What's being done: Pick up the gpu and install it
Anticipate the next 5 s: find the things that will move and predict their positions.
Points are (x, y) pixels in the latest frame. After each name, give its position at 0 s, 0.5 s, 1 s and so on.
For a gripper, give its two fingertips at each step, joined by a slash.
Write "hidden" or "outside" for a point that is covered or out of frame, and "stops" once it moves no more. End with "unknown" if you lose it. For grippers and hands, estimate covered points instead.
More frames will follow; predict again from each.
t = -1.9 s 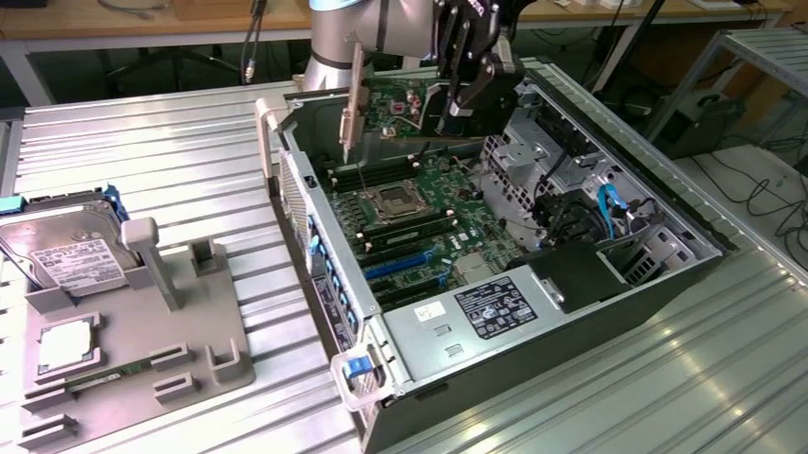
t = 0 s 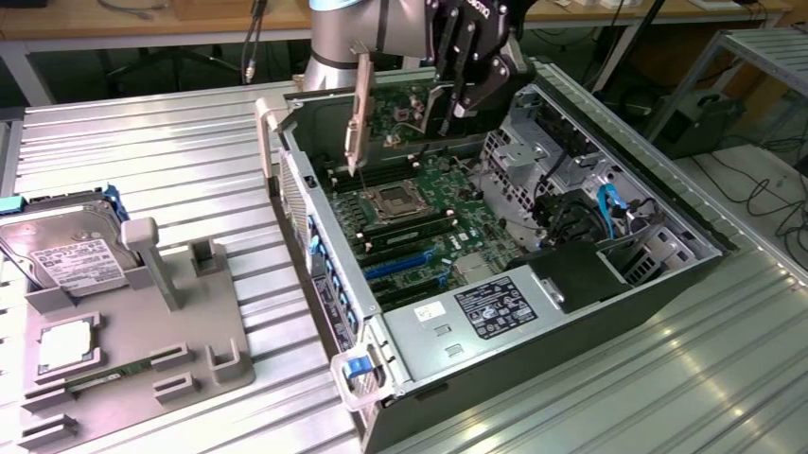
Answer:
green graphics card with black fan: (431, 108) (432, 109) (433, 110) (436, 112) (438, 113) (439, 115) (439, 117) (439, 117) (439, 119) (439, 122) (438, 126)
gripper: (440, 122)/(449, 134) (440, 123)/(450, 135) (445, 124)/(455, 135) (450, 125)/(459, 136) (452, 125)/(462, 137) (453, 126)/(463, 138) (453, 127)/(463, 139) (453, 127)/(463, 139) (453, 129)/(462, 140) stops

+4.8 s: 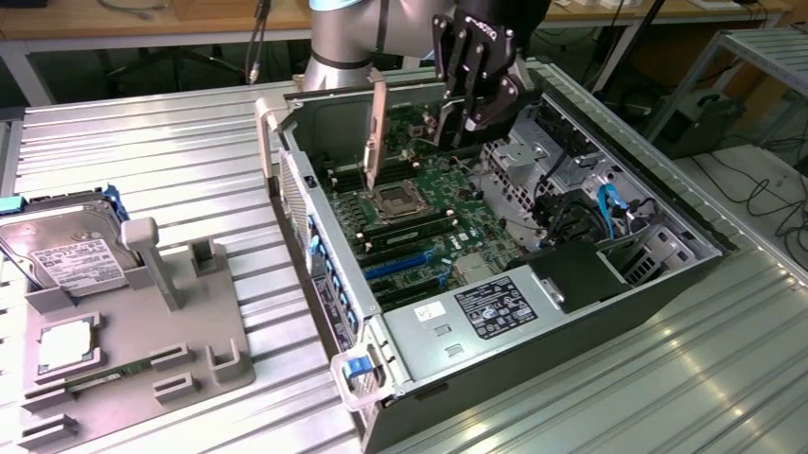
green graphics card with black fan: (438, 125) (438, 127) (437, 129) (437, 130) (437, 132) (437, 134) (437, 136) (436, 137) (436, 140) (436, 143) (432, 151)
gripper: (451, 134)/(461, 145) (451, 136)/(460, 147) (450, 137)/(460, 148) (450, 138)/(459, 149) (450, 139)/(459, 151) (449, 140)/(459, 152) (449, 142)/(458, 153) (448, 144)/(458, 155) (448, 146)/(457, 157) stops

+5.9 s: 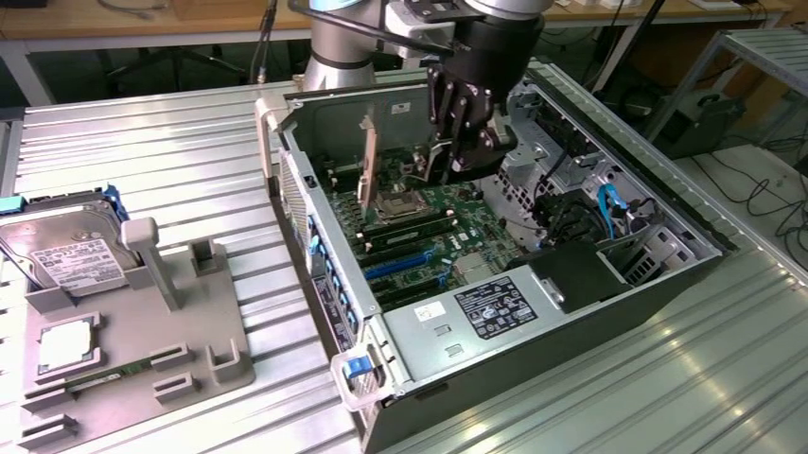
green graphics card with black fan: (428, 166) (427, 172) (426, 176) (425, 180) (425, 182) (425, 185) (425, 187) (425, 189) (425, 190) (424, 192) (423, 197)
gripper: (442, 171)/(449, 182) (441, 176)/(448, 187) (440, 180)/(447, 191) (439, 182)/(446, 194) (438, 185)/(445, 197) (438, 187)/(445, 198) (437, 188)/(444, 200) stops

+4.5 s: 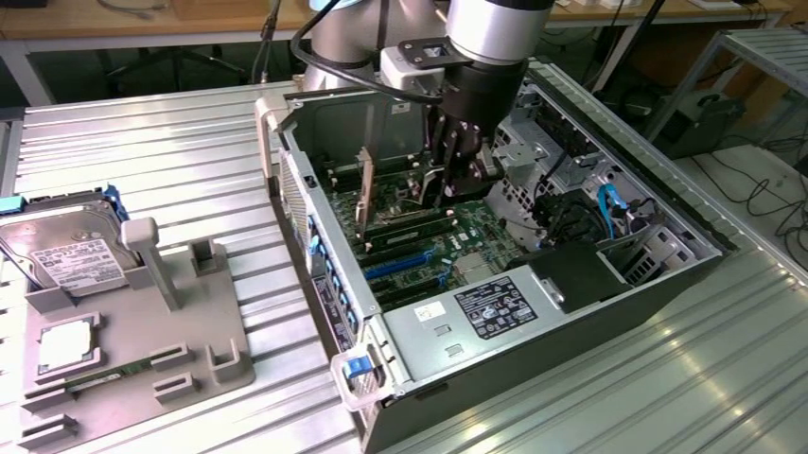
green graphics card with black fan: (424, 192) (423, 197) (422, 203) (421, 208) (413, 222) (403, 239) (396, 248) stops
gripper: (436, 193)/(443, 204) (435, 194)/(442, 206) (435, 196)/(442, 207) (432, 206)/(438, 217) (422, 227)/(429, 238) (403, 252)/(409, 263) stops

